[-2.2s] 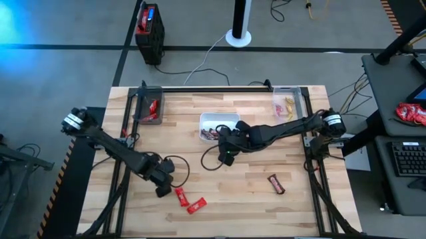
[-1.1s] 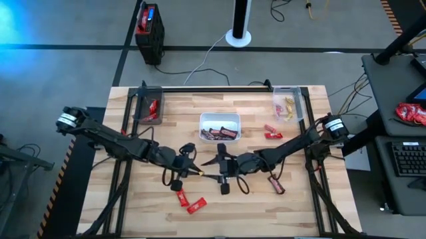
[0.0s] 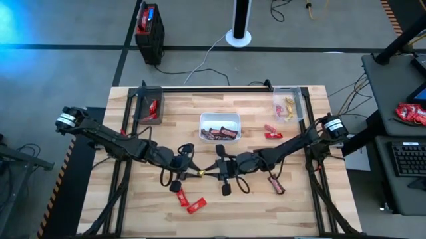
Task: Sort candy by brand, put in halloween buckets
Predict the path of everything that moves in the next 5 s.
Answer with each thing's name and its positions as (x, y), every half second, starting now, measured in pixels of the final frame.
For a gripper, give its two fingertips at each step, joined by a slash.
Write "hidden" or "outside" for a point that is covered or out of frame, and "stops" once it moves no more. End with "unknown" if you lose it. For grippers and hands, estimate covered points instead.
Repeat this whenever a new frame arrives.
gold-wrapped candy: (201, 173) (211, 156) hidden hidden hidden hidden (282, 100) stops
red candy bar: (274, 136) (274, 136) (274, 136) (274, 136) (274, 136) (274, 136) hidden hidden (268, 139) (248, 149) (226, 165)
robot's left gripper: (204, 171)/(202, 175) (195, 146)/(196, 154) (192, 140)/(194, 148) (193, 142)/(195, 150) (193, 142)/(195, 150) (194, 152)/(194, 160) (194, 153)/(194, 161) (195, 153)/(195, 161) (195, 152)/(196, 161) (198, 157)/(197, 165) (212, 163)/(211, 172)
robot's right gripper: (202, 175)/(202, 174) (218, 143)/(218, 142) (273, 102)/(274, 102) (286, 96)/(287, 96) (283, 98)/(288, 97) (257, 125)/(262, 122) (273, 141)/(276, 137) (275, 139)/(278, 135) (273, 139)/(274, 139) (252, 150)/(252, 150) (225, 168)/(225, 168)

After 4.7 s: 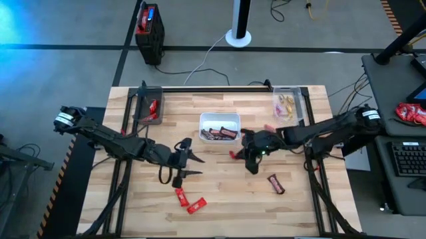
red candy bar: (235, 155) (220, 172) (216, 173) (213, 174) hidden hidden (153, 107) (152, 109) (151, 112) stops
robot's left gripper: (204, 163)/(203, 172) (214, 164)/(213, 173) (213, 176)/(211, 181) (211, 173)/(211, 173) (177, 119)/(177, 119) (144, 98)/(145, 98) (144, 98)/(150, 101) (165, 113)/(170, 119) (177, 142)/(178, 150) (179, 143)/(181, 151) (180, 144)/(182, 152)
robot's right gripper: (236, 156)/(236, 156) (220, 174)/(220, 174) (213, 178)/(213, 178) (214, 171)/(214, 168) (221, 149)/(223, 142) (221, 151)/(223, 144) (222, 152)/(224, 145) (250, 165)/(255, 160) (270, 182)/(276, 177) (276, 184)/(282, 179) (271, 182)/(274, 180)

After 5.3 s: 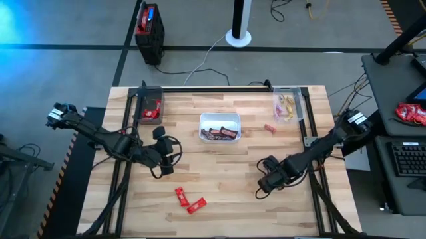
brown chocolate bar: (276, 181) (237, 137) (227, 131) (217, 126) (213, 125) stops
red candy bar: (182, 197) (182, 197) (182, 197) (182, 197) (182, 197) (182, 197) (182, 197) (182, 196) (179, 181) (168, 125) (153, 100)
robot's left gripper: (181, 144)/(182, 152) (183, 144)/(184, 152) (182, 158)/(182, 166) (180, 164)/(179, 172) (176, 176)/(173, 184) (181, 191)/(177, 199) (185, 196)/(180, 204) (183, 195)/(180, 200) (181, 184)/(180, 187) (169, 124)/(171, 126) (146, 96)/(148, 97)
robot's right gripper: (271, 180)/(272, 180) (239, 140)/(240, 139) (219, 121)/(220, 120) (210, 122)/(214, 117) (219, 129)/(224, 123) (229, 140)/(234, 134) stops

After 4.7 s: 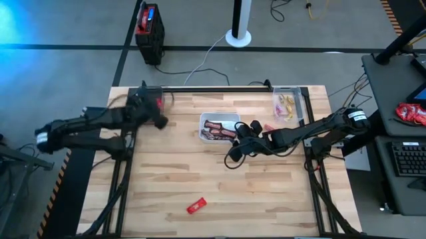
robot's left gripper: (155, 105)/(157, 107) (145, 95)/(150, 97) (147, 96)/(155, 99) (169, 115)/(175, 121) (177, 145)/(180, 153) (181, 144)/(184, 153) stops
robot's right gripper: (230, 139)/(234, 134) (229, 139)/(234, 134) (229, 139)/(234, 134) (229, 141)/(233, 135) (232, 151)/(236, 145) (263, 135)/(269, 132) (264, 133)/(269, 132) (265, 129)/(271, 128) (261, 139)/(266, 138) (265, 129)/(272, 129) (265, 129)/(271, 128)

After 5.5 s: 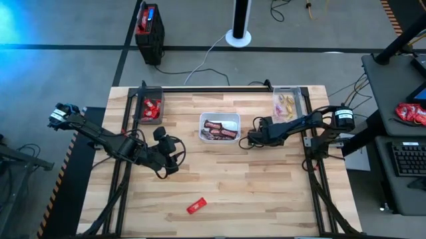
red candy bar: (196, 206) (196, 206) (196, 206) (196, 206) (196, 206) (196, 205) (195, 200) (194, 197) (194, 195) (194, 184) (171, 127)
robot's left gripper: (182, 142)/(185, 151) (182, 142)/(185, 151) (185, 144)/(188, 153) (186, 157)/(187, 166) (191, 197)/(190, 206) (200, 203)/(199, 212) (197, 196)/(197, 204) (194, 190)/(194, 198) (195, 190)/(196, 198) (195, 190)/(195, 191) (176, 127)/(176, 128)
robot's right gripper: (265, 129)/(266, 129) (261, 122)/(261, 122) (282, 108)/(282, 108) (278, 109)/(283, 109) (260, 120)/(267, 119) (257, 125)/(265, 123) stops

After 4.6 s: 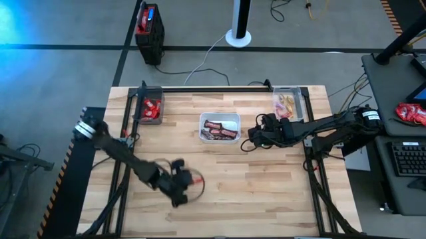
red candy bar: (194, 181) (165, 113) hidden hidden (154, 99) stops
robot's left gripper: (193, 182)/(193, 183) (167, 116)/(167, 117) (146, 97)/(148, 98) (143, 96)/(151, 99) (170, 123)/(172, 132) (152, 115)/(156, 124) (156, 118)/(158, 124) (163, 123)/(166, 128) stops
robot's right gripper: (256, 125)/(264, 122) (256, 125)/(264, 122) (256, 125)/(264, 122) (256, 125)/(264, 122) (255, 133)/(262, 127) (251, 138)/(254, 128) (264, 130)/(266, 120) (272, 137)/(273, 126) stops

